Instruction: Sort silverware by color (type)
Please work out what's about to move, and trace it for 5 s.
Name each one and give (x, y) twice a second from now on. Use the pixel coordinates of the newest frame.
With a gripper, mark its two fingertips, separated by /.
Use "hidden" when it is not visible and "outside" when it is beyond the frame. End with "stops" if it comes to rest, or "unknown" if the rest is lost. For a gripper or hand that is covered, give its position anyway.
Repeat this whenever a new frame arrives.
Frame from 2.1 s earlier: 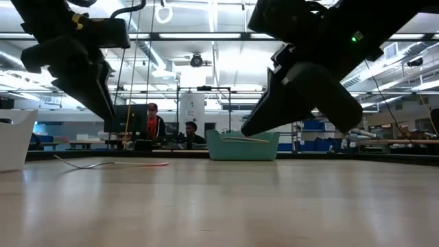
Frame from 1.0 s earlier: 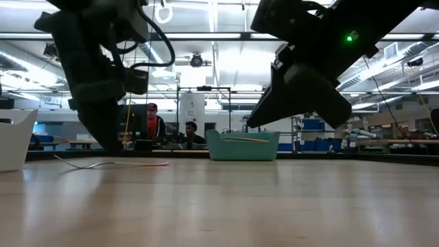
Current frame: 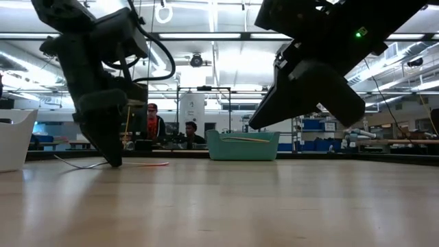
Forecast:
fork with red handle: (111, 163) (113, 163) (115, 158) (152, 143) (164, 127) (171, 116) (179, 106) (180, 103) (195, 121) (231, 109) (294, 83)
robot's left gripper: (114, 170)/(115, 170) (112, 171)/(112, 171) (120, 162)/(120, 162) (144, 145)/(144, 145) (172, 126)/(172, 126) (183, 111)/(183, 111) (190, 103)/(191, 102) (194, 101)/(195, 96) (193, 96)/(194, 85) (202, 61)/(204, 56) (205, 50)/(209, 48)
robot's right gripper: (254, 125)/(254, 124) (253, 124)/(253, 124) (253, 124)/(253, 124) (256, 123)/(256, 123) (227, 108)/(226, 102) (205, 108)/(201, 91) (202, 109)/(199, 100) (201, 108)/(200, 107) (218, 124)/(218, 123) (239, 123)/(238, 122) (295, 101)/(295, 101)

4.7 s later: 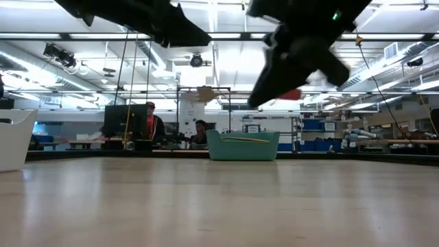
fork with red handle: (243, 95) (328, 75) (396, 59) hidden hidden hidden hidden hidden hidden hidden hidden
robot's left gripper: (208, 43)/(210, 40) (203, 54)/(208, 52) (211, 34)/(214, 32) (215, 24)/(215, 22) (215, 23)/(215, 21) (215, 25)/(215, 22) (215, 26)/(214, 23) (215, 26)/(214, 23) (215, 26)/(214, 23) (213, 20)/(212, 15) (201, 34)/(201, 29)
robot's right gripper: (251, 105)/(251, 105) (338, 97)/(338, 97) outside outside outside outside outside outside outside outside outside

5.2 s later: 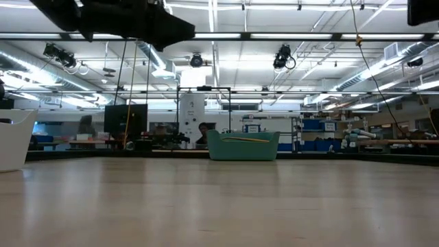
robot's left gripper: (197, 33)/(196, 27) (162, 28)/(162, 23) (137, 28)/(137, 23) (129, 40)/(128, 34) (130, 50)/(129, 44) (129, 61)/(129, 56) (128, 63)/(126, 59) (125, 61)/(124, 57) (124, 76)/(124, 71) stops
robot's right gripper: outside (373, 29)/(371, 39) (366, 27)/(365, 32) (363, 40)/(362, 42) (360, 54)/(360, 55) (349, 46)/(349, 46) (337, 48)/(337, 49) (330, 64)/(330, 64) (331, 68)/(331, 68) stops

